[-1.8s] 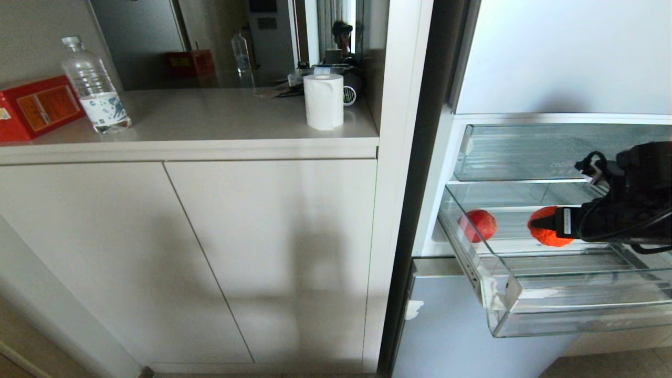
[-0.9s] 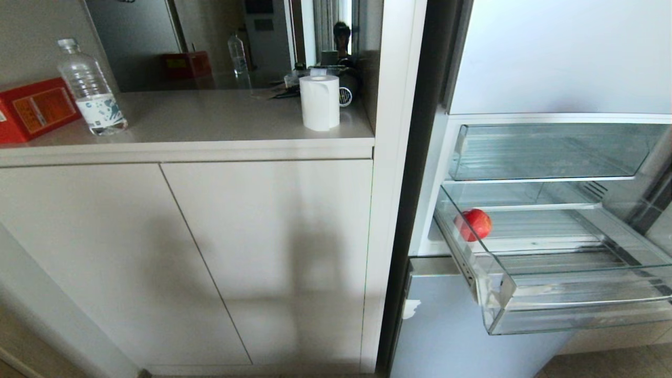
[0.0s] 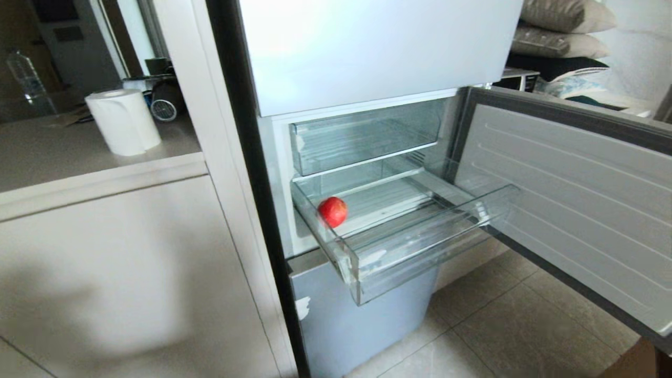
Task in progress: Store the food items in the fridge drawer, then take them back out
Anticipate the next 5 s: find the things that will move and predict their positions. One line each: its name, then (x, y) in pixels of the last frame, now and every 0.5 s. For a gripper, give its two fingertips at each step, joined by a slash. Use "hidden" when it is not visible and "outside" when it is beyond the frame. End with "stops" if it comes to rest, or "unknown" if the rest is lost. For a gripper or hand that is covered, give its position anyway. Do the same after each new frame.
robot's right gripper: outside outside outside outside outside outside outside outside outside (632, 311)/(633, 312) (549, 290)/(550, 290)

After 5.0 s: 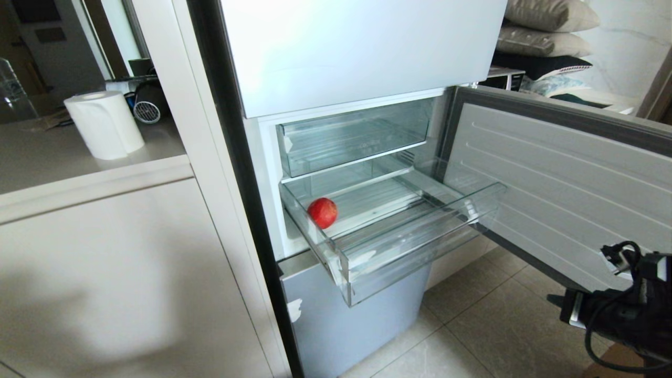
red apple: (322, 213) (322, 213) (324, 213) (344, 211) (403, 214) stops
clear plastic fridge drawer: (383, 224) (383, 224) (386, 224) (409, 227) (482, 240) stops
robot's right gripper: (549, 290)/(550, 290) (509, 283)/(510, 283) (492, 290)/(493, 290) (499, 285)/(500, 285) (554, 258)/(555, 258) outside (551, 186)/(552, 186) (445, 199)/(446, 199) (419, 199)/(425, 199) (399, 195)/(423, 200) (398, 195)/(427, 204)

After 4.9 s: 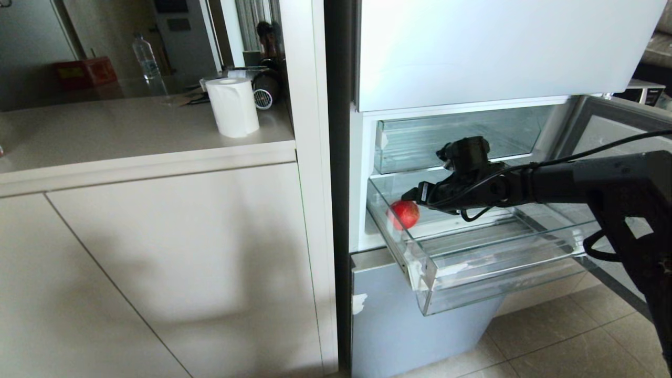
red apple: (403, 214) (403, 214) (403, 214) (405, 214) (412, 212) (420, 209) (430, 212) (447, 227) (440, 231) (446, 229) (448, 229)
robot's right gripper: (399, 193)/(427, 202) (393, 198)/(422, 209) (388, 197)/(419, 209) (386, 206)/(418, 217) (385, 209)/(417, 220) (392, 214)/(409, 219) (404, 213)/(404, 214) (412, 200)/(426, 204) (436, 187)/(464, 196) (439, 203)/(474, 211) (432, 219)/(470, 225)

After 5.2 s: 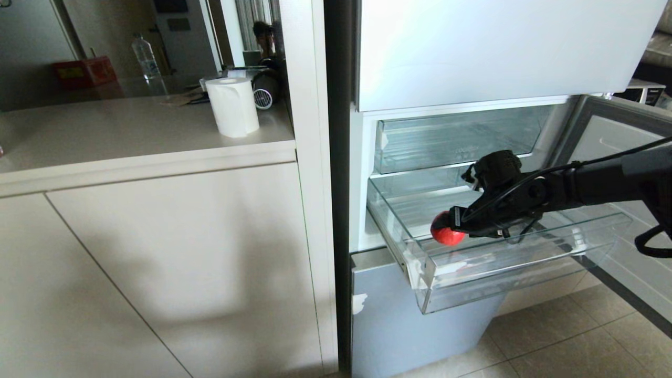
red apple: (448, 229) (451, 230) (460, 225) (478, 210) (496, 195) (588, 217) (654, 265) (662, 279) (666, 271) (668, 265) hidden
clear plastic fridge drawer: (482, 240) (482, 240) (482, 240) (482, 240) (482, 240) (481, 240) (470, 237) (373, 226) (327, 226) (310, 228) (310, 228)
robot's right gripper: (430, 222)/(467, 229) (428, 227)/(465, 233) (433, 227)/(459, 232) (439, 208)/(466, 213) (469, 192)/(500, 199) (550, 209)/(588, 220) (618, 250)/(655, 256) (633, 265)/(669, 269) (629, 250)/(668, 259) outside outside

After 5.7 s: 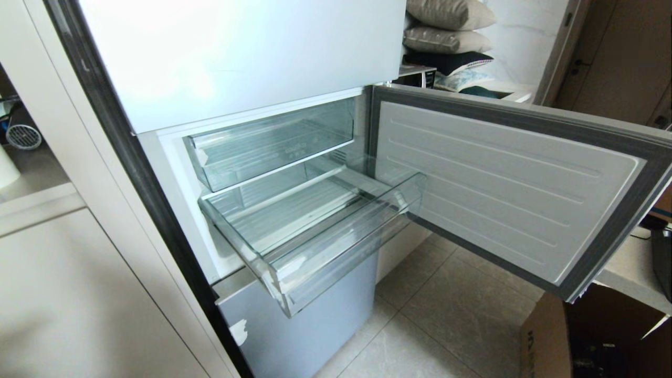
robot's right gripper: outside outside outside outside outside outside (620, 288)/(646, 304) (551, 292)/(552, 292) (474, 273)/(475, 273) (407, 251)/(408, 251) (366, 230)/(366, 230)

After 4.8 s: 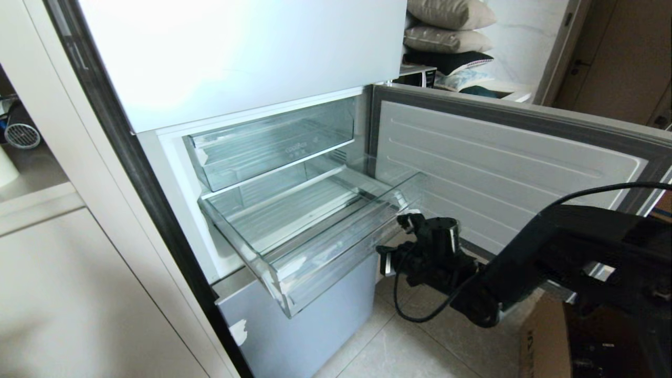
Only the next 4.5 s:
clear plastic fridge drawer: (310, 228) (295, 210) (291, 207) (288, 206) (306, 203) (342, 199) (379, 195) (385, 191) stops
robot's right gripper: (377, 243)/(378, 243) (355, 212)/(356, 211) (355, 221)/(356, 221) (364, 239)/(365, 238) (368, 244)/(369, 244) (390, 252)/(391, 251) (380, 221)/(381, 220) (363, 195)/(364, 195) (385, 246)/(385, 246) (487, 253)/(488, 252)

